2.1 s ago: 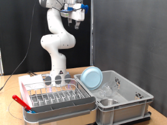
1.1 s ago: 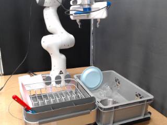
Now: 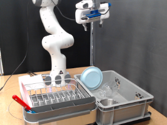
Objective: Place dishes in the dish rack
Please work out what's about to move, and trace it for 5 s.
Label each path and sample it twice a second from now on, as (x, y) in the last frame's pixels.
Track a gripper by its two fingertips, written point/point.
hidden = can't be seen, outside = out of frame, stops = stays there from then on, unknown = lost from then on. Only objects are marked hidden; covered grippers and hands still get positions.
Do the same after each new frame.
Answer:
gripper: (87, 30)/(100, 27) (88, 31)/(98, 28) (90, 35)/(96, 30) (94, 36)/(93, 32) (92, 39)/(88, 35) (90, 44)/(85, 41) (89, 45)/(86, 42) (90, 51)/(84, 49) (92, 58)/(86, 55) (93, 65)/(87, 61) (95, 69)/(88, 65)

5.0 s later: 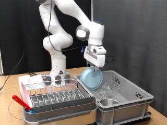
light blue plate: (92, 78) (92, 78) (93, 79) (94, 80) (96, 90) (97, 95) (97, 96) stops
clear wine glass: (108, 89) (108, 89) (108, 89) (108, 90) (112, 91) (115, 92) (117, 92) stops
gripper: (95, 69)/(88, 65) (95, 72)/(89, 67) (95, 73)/(90, 69) (94, 71)/(93, 71) (95, 70)/(94, 70) (95, 61)/(95, 61) (90, 58)/(90, 58) (88, 58)/(88, 58) (87, 58)/(87, 58) (88, 59)/(85, 57) (92, 59)/(86, 55)

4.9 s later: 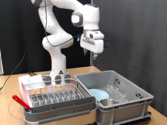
gripper: (92, 59)/(86, 55) (96, 60)/(88, 56) (102, 66)/(92, 60) (102, 72)/(92, 65) (104, 77)/(94, 70) (106, 86)/(96, 79) (108, 93)/(99, 85) (108, 97)/(99, 89) (109, 98)/(99, 90) (108, 100)/(99, 92) (106, 101)/(97, 92)

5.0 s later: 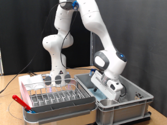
light blue plate: (96, 95) (95, 95) (95, 93) (94, 91) (92, 88) (91, 86) (91, 84) (91, 82) (92, 78) (93, 72) (94, 66)
gripper: (106, 101)/(97, 92) (104, 100)/(95, 91) (102, 99)/(94, 90) (102, 96)/(94, 86) (101, 91)/(92, 82) (97, 86)/(89, 76) (97, 85)/(88, 76) (96, 82)/(90, 77) (96, 78)/(95, 78) (98, 71)/(98, 71) (98, 61)/(97, 61)

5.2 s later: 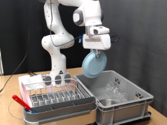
light blue plate: (94, 64) (91, 65) (87, 65) (84, 66) (80, 67) (70, 67) (60, 65) (49, 62) (42, 65) (36, 71) (36, 80)
gripper: (96, 57)/(95, 57) (98, 57)/(98, 56) (93, 55)/(93, 55) (86, 58)/(87, 58) (80, 60)/(80, 60) (69, 61)/(69, 61) (63, 60)/(63, 59) (51, 54)/(51, 54) (44, 53)/(45, 53) (34, 57)/(34, 58) (32, 64)/(33, 64)

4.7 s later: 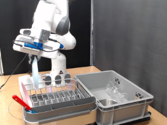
light blue plate: (35, 73) (36, 84) (37, 88) (36, 92) (34, 95) (33, 96) stops
gripper: (32, 59)/(33, 60) (33, 68)/(34, 68) (33, 75)/(34, 75) (34, 80)/(35, 80) (34, 82)/(38, 82) (29, 81)/(43, 83) (26, 69)/(43, 71) (30, 65)/(47, 66) (51, 66)/(64, 65) (63, 66)/(73, 64) (83, 66)/(87, 62)

